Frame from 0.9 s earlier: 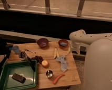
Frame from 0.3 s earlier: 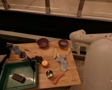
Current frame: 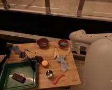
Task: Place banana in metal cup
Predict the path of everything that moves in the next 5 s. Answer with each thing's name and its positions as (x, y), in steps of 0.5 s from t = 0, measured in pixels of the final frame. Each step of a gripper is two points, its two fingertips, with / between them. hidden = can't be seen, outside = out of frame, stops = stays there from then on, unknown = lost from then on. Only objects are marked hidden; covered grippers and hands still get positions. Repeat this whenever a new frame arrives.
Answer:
robot's right gripper: (69, 54)/(79, 53) (69, 54)/(79, 53) (69, 54)/(79, 54) (64, 53)/(75, 51) (54, 51)/(63, 48) (50, 50)/(59, 47) (50, 51)/(59, 49) (51, 53)/(60, 51) (52, 53)/(60, 52) (54, 54)/(58, 53) (56, 53)/(57, 53)

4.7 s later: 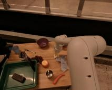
peeled yellow banana: (56, 53) (54, 54) (52, 54) (50, 54) (50, 55) (50, 58) (50, 63) (50, 68) (49, 72) (50, 74) (50, 74)
robot's right gripper: (56, 54)/(57, 53) (56, 52)/(56, 52) (52, 52)/(53, 52) (50, 54)/(51, 53) (50, 54)/(51, 54) (50, 58)/(50, 57) (51, 63)/(51, 62) (51, 66)/(52, 65) (49, 70)/(50, 69) (50, 73)/(51, 72) (47, 75)/(54, 70)

